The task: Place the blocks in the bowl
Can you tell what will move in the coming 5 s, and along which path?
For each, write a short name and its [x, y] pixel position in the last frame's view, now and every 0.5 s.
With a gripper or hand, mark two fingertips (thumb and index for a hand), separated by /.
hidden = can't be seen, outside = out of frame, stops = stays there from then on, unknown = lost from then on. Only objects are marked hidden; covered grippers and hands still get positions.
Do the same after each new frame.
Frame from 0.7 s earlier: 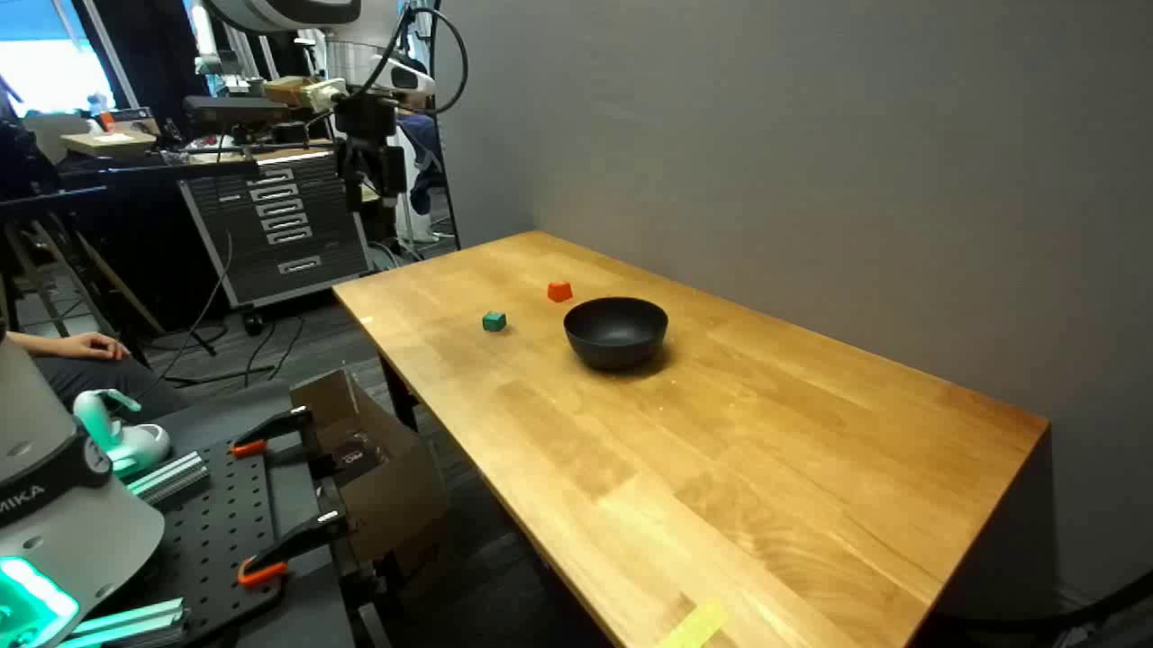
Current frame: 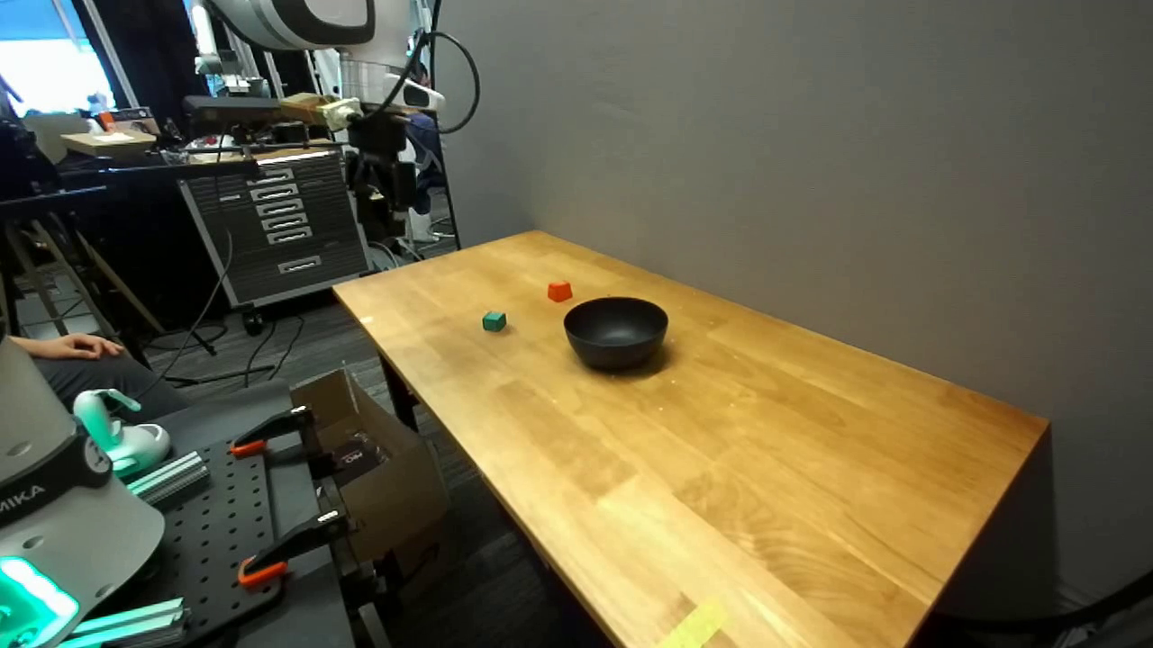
green block: [494, 320] [494, 320] [494, 320] [494, 321] [495, 322] [501, 309] [533, 290] [583, 295] [613, 326] [618, 335] [618, 335]
hand on the left: outside outside outside [14, 270]/[34, 274] outside outside outside [5, 281]/[29, 290] [44, 259]/[70, 267] [90, 239]/[118, 245] [112, 222]/[137, 230]
gripper: [398, 235]/[368, 224] [445, 289]/[415, 273] [488, 319]/[454, 305] [516, 330]/[479, 317] [517, 327]/[488, 317] [504, 317]/[491, 311] [538, 285]/[525, 282] [593, 287]/[578, 287] [598, 300]/[569, 294] [554, 303]/[521, 285] [547, 317]/[515, 298]

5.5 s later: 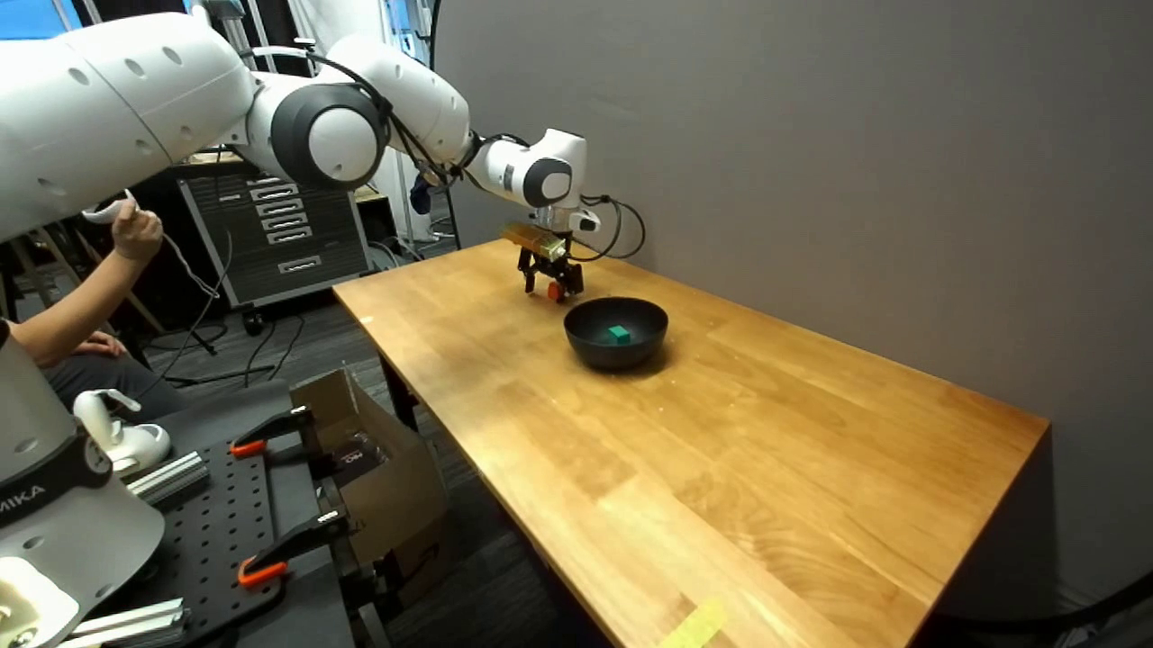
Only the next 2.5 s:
red block: [560, 292] [559, 290] [581, 283] [605, 276] [625, 291] [623, 342]
hand on the left: [124, 203]/[146, 214] [113, 212]/[133, 213] [54, 246]/[72, 248] [5, 275]/[22, 279] outside outside
gripper: [561, 307]/[530, 293] [570, 296]/[549, 291] [581, 297]/[566, 295] [620, 279]/[607, 281] [643, 284]/[632, 288] [621, 282]/[600, 285]

